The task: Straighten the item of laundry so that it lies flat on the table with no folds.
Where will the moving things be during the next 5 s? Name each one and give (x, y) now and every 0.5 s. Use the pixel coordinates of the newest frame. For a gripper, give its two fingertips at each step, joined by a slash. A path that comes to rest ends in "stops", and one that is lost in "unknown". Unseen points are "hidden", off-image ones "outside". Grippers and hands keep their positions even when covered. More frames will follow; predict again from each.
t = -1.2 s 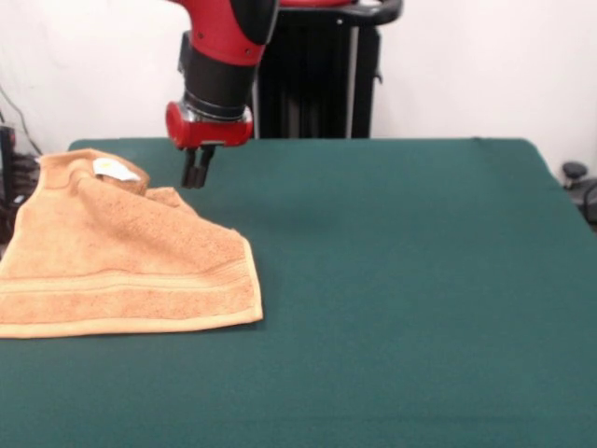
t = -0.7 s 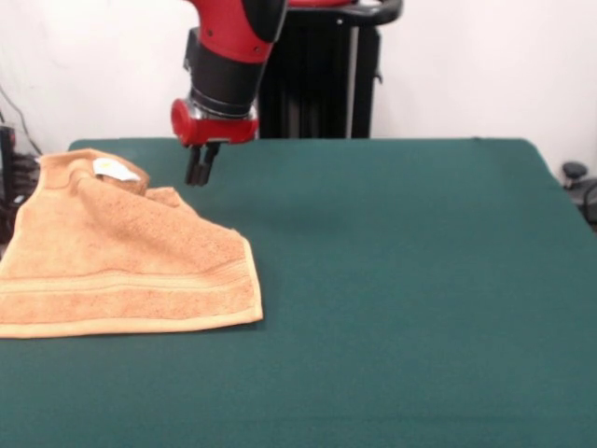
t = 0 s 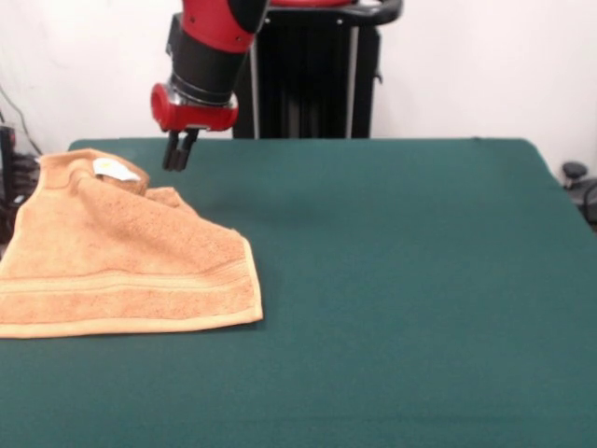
gripper: (176, 172)/(176, 172) (177, 174)/(177, 174) (169, 179)/(169, 179) (168, 182)/(168, 182) (172, 187)/(172, 187) (165, 183)/(165, 183) (161, 180)/(161, 180) (159, 186)/(159, 186) (156, 187)/(156, 187) (162, 191)/(162, 191) (165, 193)/(165, 193)

